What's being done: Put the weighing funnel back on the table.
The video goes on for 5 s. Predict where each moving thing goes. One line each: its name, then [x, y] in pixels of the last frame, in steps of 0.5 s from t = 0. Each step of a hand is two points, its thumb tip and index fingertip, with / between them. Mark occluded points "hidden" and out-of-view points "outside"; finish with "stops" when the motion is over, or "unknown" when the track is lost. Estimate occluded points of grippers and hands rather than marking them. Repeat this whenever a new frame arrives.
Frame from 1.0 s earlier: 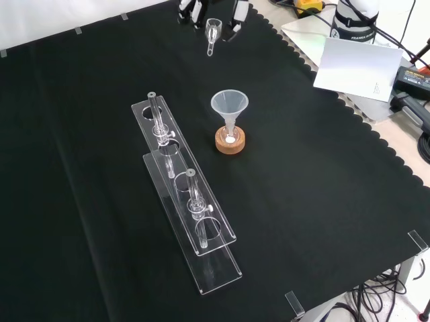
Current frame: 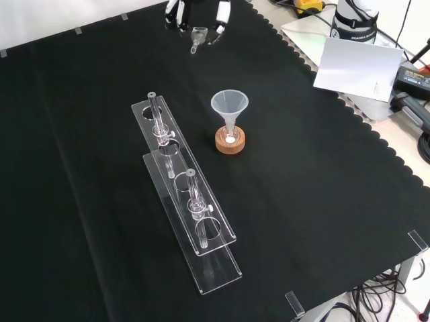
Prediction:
clear glass weighing funnel: [198, 38] [189, 58] [168, 67] [152, 90] [146, 96] [147, 104] [148, 112] [150, 118] [150, 120] [153, 121] [155, 121]
white and black robot hand: [210, 42]/[183, 33] [202, 60]/[175, 52] [179, 70]/[153, 61] [163, 92]/[138, 86] [158, 97]/[132, 92] [159, 105]/[134, 100] [160, 112]/[135, 107] [162, 118]/[137, 113] [162, 119]/[138, 115] stops

